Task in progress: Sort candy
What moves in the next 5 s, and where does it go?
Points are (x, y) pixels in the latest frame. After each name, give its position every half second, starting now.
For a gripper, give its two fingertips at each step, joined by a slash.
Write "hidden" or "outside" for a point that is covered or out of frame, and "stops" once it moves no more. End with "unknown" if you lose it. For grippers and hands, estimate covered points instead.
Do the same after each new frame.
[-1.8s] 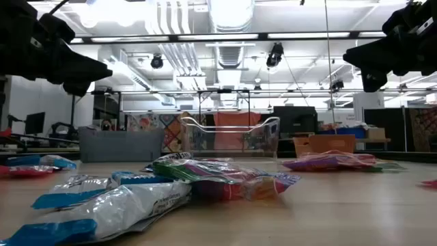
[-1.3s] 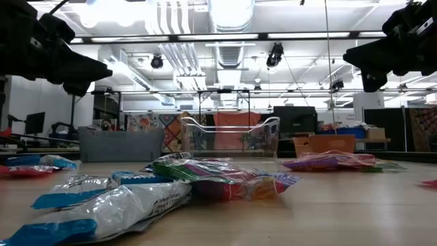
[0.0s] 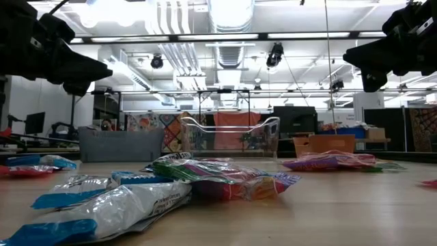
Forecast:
red candy packet: (339, 160) (339, 160) (339, 160) (339, 160) (339, 160) (339, 160) (338, 160) (332, 160) (326, 159) (322, 159) (322, 159)
robot's left gripper: (110, 73)/(107, 70) (109, 24)/(105, 17) (120, 33)/(117, 27) (135, 44)/(132, 37) (152, 46)/(150, 41) (160, 56)/(158, 52) stops
robot's right gripper: (346, 66)/(344, 68) (345, 66)/(344, 68) (344, 54)/(342, 58) (339, 61)/(338, 64) (329, 94)/(328, 95) (330, 104)/(326, 107) (344, 148)/(339, 147) (334, 161)/(332, 160) (326, 143)/(326, 143) (312, 111)/(312, 111) (316, 140)/(313, 139)

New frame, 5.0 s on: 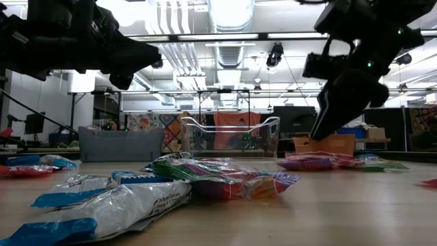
red candy packet: (322, 159) (324, 157) (324, 152) (319, 137) (286, 95) (246, 88) (235, 126) (232, 153) stops
robot's left gripper: (160, 57)/(158, 52) (160, 57)/(158, 52) (160, 57)/(158, 52) (161, 58)/(159, 54) (161, 58)/(159, 54) (161, 56)/(160, 51) (161, 58)/(159, 53) (158, 55)/(155, 47) (154, 82)/(153, 69) (163, 134)/(165, 129) (159, 166)/(164, 170)
robot's right gripper: (316, 140)/(313, 139) (326, 169)/(321, 162) (323, 161)/(322, 160) (317, 146)/(317, 146) (277, 91)/(277, 91) (238, 87)/(239, 87) (231, 113)/(232, 112) (229, 101)/(233, 99) (258, 65)/(258, 72) (292, 54)/(289, 65) (301, 70)/(298, 79)

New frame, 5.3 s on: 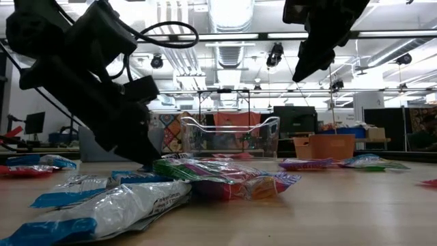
white and blue candy bar: (167, 162) (170, 136) (167, 92) (142, 93) (123, 120) (119, 134) hidden hidden hidden hidden hidden
robot's left gripper: (160, 169)/(162, 171) (161, 145)/(161, 145) (164, 86)/(163, 84) (134, 96)/(135, 96) (122, 119)/(124, 120) (119, 136)/(121, 137) (121, 142)/(123, 145) (126, 133)/(131, 135) (154, 96)/(156, 93) (160, 71)/(160, 66) (161, 77)/(161, 73)
robot's right gripper: (299, 72)/(296, 80) (298, 78)/(296, 86) (286, 89)/(284, 96) (275, 89)/(278, 96) (275, 90)/(278, 97) (277, 93)/(280, 99) (277, 94)/(280, 100) (277, 93)/(280, 100) (275, 91)/(279, 99) (288, 74)/(291, 91) (376, 106)/(385, 112)

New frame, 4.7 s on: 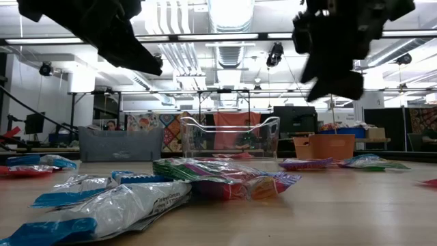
green and blue candy packet: (374, 163) (374, 163) (374, 163) (374, 163) (375, 158) (383, 163) (384, 164) (384, 163) (384, 163) (380, 142) (352, 108)
robot's left gripper: (160, 73)/(160, 69) (163, 78)/(162, 74) (164, 83)/(165, 81) (162, 73)/(165, 72) (161, 66)/(163, 64) (160, 66)/(163, 64) (160, 67)/(163, 65) (160, 67)/(162, 65) (160, 67)/(162, 65) (157, 72)/(160, 70) (159, 71)/(160, 65)
robot's right gripper: (308, 86)/(313, 101) (382, 116)/(392, 118) (371, 140)/(382, 140) (376, 167)/(384, 164) (380, 159)/(380, 159) (372, 125)/(372, 125) (380, 131)/(382, 132) (369, 140)/(383, 142) (381, 176)/(390, 172) (384, 147)/(384, 147) (339, 97)/(339, 97)

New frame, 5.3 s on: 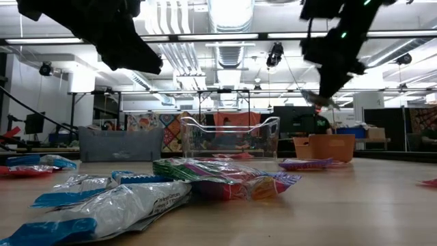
green and blue candy packet: (319, 100) (326, 122) hidden hidden hidden hidden hidden hidden hidden hidden hidden
white and blue candy bar: hidden hidden hidden hidden hidden hidden hidden (184, 123) (148, 106) (117, 122) (110, 134)
robot's left gripper: (159, 71)/(160, 64) (158, 72)/(159, 64) (158, 76)/(159, 68) (168, 108)/(168, 107) (177, 144)/(180, 151) (174, 161)/(177, 168) (174, 161)/(175, 163) (177, 134)/(178, 135) (140, 100)/(140, 100) (108, 123)/(110, 124) (105, 133)/(107, 134)
robot's right gripper: (321, 103)/(321, 103) (324, 122)/(324, 122) (321, 124)/(325, 122) (306, 97)/(310, 97) (302, 86)/(306, 87) (302, 85)/(306, 87) (302, 85)/(306, 87) (302, 85)/(306, 87) (300, 87)/(304, 89) (297, 91)/(300, 93) (296, 91)/(300, 93)

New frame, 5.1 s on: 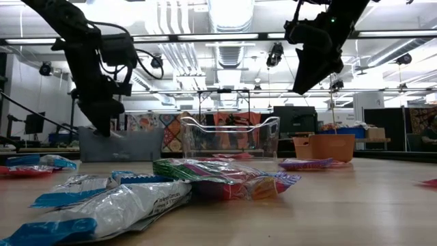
red candy packet: hidden hidden hidden hidden hidden hidden hidden hidden hidden (396, 133) (324, 84)
robot's left gripper: (105, 134)/(106, 136) (105, 132)/(109, 135) (137, 111)/(140, 111) (156, 88)/(157, 86) (156, 89)/(158, 88) (157, 89)/(158, 88) (158, 88)/(159, 86) (158, 87)/(159, 86) (162, 82)/(164, 80) (169, 72)/(171, 69) (188, 40)/(188, 32)
robot's right gripper: (296, 91)/(300, 93) (291, 88)/(295, 91) (301, 93)/(304, 98) (379, 123)/(381, 127) outside outside outside outside outside (393, 125)/(393, 125) (299, 49)/(299, 49)

